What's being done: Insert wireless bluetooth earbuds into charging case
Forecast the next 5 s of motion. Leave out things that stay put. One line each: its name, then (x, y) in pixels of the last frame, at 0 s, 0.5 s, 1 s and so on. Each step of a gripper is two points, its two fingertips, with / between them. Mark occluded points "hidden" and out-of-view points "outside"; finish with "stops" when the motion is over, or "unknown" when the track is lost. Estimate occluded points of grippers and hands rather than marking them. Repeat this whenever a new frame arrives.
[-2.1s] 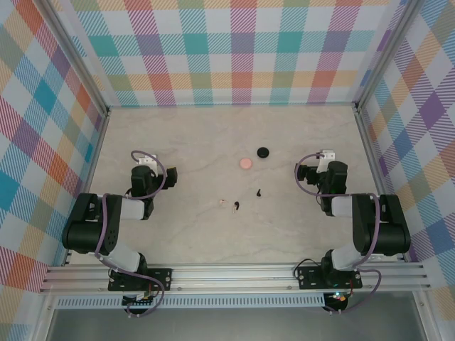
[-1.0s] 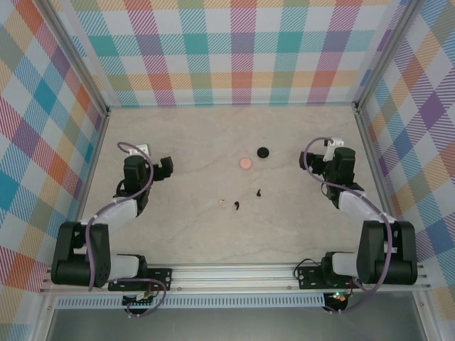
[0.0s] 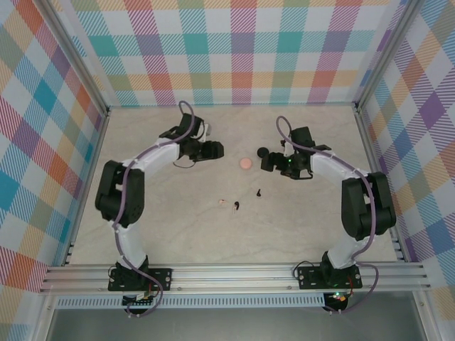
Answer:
robot's left gripper: (208, 154)/(221, 154) (234, 149)/(243, 148) (243, 151)/(247, 150) (243, 157)/(245, 157) (235, 166)/(237, 165) (227, 168)/(230, 167) (230, 156)/(235, 155) (233, 163)/(234, 162) (234, 167)/(235, 167) (234, 170)/(236, 170) (231, 174)/(233, 174)
robot's right gripper: (266, 165)/(284, 171) (260, 168)/(265, 170) (255, 169)/(257, 170) (254, 168)/(255, 169) (252, 167)/(254, 168) (253, 166)/(256, 167) (254, 166)/(257, 167) (253, 168)/(256, 169) stops

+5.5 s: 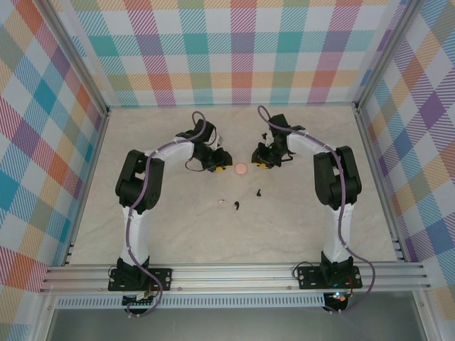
pink round charging case: (241, 169) (241, 169) (241, 169) (239, 170) (238, 170) (238, 168) (237, 158) (239, 133) (239, 128) stops
robot's left gripper: (225, 167)/(231, 165) (230, 164)/(237, 161) (230, 170)/(237, 167) (232, 170)/(239, 167) (235, 170)/(240, 167) (237, 168)/(240, 166) (236, 155)/(238, 154) (236, 131)/(239, 131) (236, 126)/(238, 126) (239, 128)/(241, 129) (240, 129)/(243, 130)
robot's right gripper: (255, 162)/(260, 164) (248, 162)/(253, 164) (248, 166)/(252, 168) (246, 167)/(250, 169) (246, 168)/(250, 170) (246, 168)/(250, 170) (254, 148)/(263, 152) (254, 135)/(259, 136) (247, 130)/(251, 130) (244, 128)/(247, 128) (244, 129)/(245, 129)

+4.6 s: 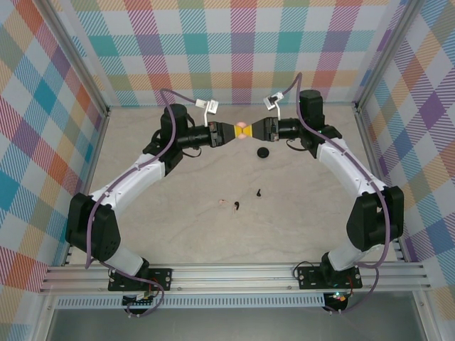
pink round charging case: (241, 130) (241, 130) (242, 132) (241, 135) (240, 136) (240, 136) (241, 136) (241, 139) (241, 142) stops
robot's left gripper: (239, 128)/(241, 129) (240, 129)/(243, 131) (241, 132)/(244, 134) (242, 135)/(245, 137) (242, 138)/(244, 140) (241, 138)/(242, 139) (240, 138)/(242, 141) (242, 139)/(243, 144) (242, 141)/(243, 146) (243, 146)/(243, 151) (243, 146)/(243, 151)
robot's right gripper: (244, 129)/(246, 128) (244, 129)/(245, 129) (245, 130)/(246, 130) (244, 133)/(245, 133) (243, 135)/(244, 134) (243, 135)/(246, 134) (245, 137)/(251, 134) (246, 141)/(253, 137) (245, 141)/(253, 138) (247, 137)/(255, 134) (247, 137)/(255, 133)

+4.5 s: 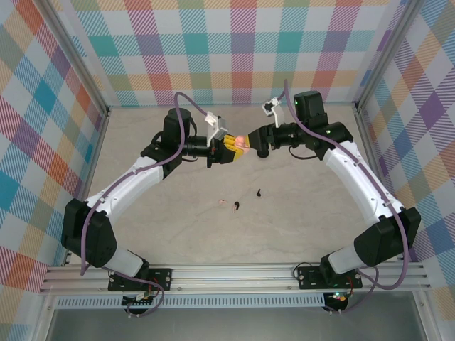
pink round charging case: (241, 144) (241, 143) (242, 142) (242, 141) (240, 145) (233, 152) (223, 159) (222, 161) stops
pink earbud: (235, 210) (235, 210) (235, 210) (235, 210) (235, 210) (235, 210) (235, 210) (235, 210) (235, 210) (223, 208) (223, 209)
robot's left gripper: (243, 146)/(243, 151) (243, 146)/(243, 151) (243, 144)/(244, 148) (243, 142)/(244, 147) (240, 145)/(242, 150) (232, 155)/(233, 159) (222, 160)/(224, 164) (221, 162)/(223, 166) stops
robot's right gripper: (247, 137)/(255, 134) (247, 137)/(255, 133) (247, 136)/(256, 133) (251, 136)/(261, 131) (258, 147)/(270, 144) (261, 178)/(273, 177) (245, 197)/(253, 197) (233, 205)/(240, 205) (232, 201)/(238, 201) (232, 204)/(238, 204) (227, 204)/(234, 203)

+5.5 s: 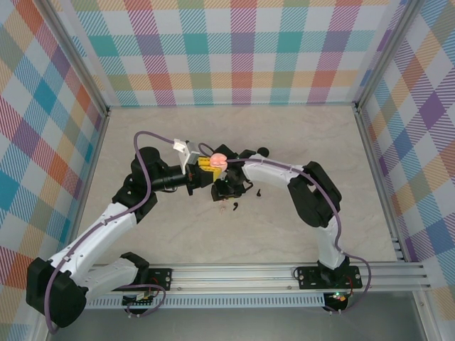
pink earbud: (223, 201) (228, 199) (233, 197) (235, 196) (235, 196) (237, 195) (239, 195) (242, 194) (246, 192) (249, 190) (251, 189)
robot's right gripper: (218, 197)/(227, 195) (220, 200)/(230, 197) (229, 194)/(237, 192) (241, 188)/(249, 186) (232, 188)/(243, 186) (233, 194)/(241, 191) (235, 195)/(240, 193) (246, 190)/(249, 189) (249, 189)/(256, 188) (246, 183)/(254, 182) (246, 185)/(254, 184)

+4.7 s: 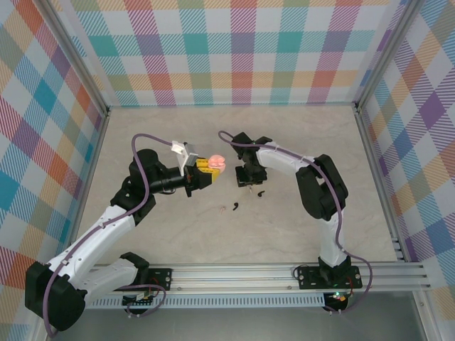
pink round charging case: (217, 163) (217, 163) (217, 163) (216, 163) (216, 163) (216, 162) (217, 160) (219, 156) (219, 155) stops
pink earbud: (251, 189) (251, 189) (251, 188) (253, 182) (254, 178) hidden hidden hidden hidden hidden hidden
robot's left gripper: (215, 164)/(217, 169) (215, 164)/(217, 169) (215, 164)/(217, 169) (215, 165)/(217, 169) (213, 163)/(216, 166) (214, 161)/(216, 165) (217, 161)/(220, 165) (219, 157)/(222, 161) (221, 154)/(224, 158) stops
robot's right gripper: (245, 182)/(254, 181) (247, 186)/(254, 184) (248, 186)/(254, 185) (250, 185)/(255, 184) (251, 166)/(256, 166) (248, 149)/(253, 149) (239, 141)/(243, 140) (229, 139)/(234, 138) (224, 140)/(228, 139) (222, 142)/(227, 140) (221, 143)/(225, 141)

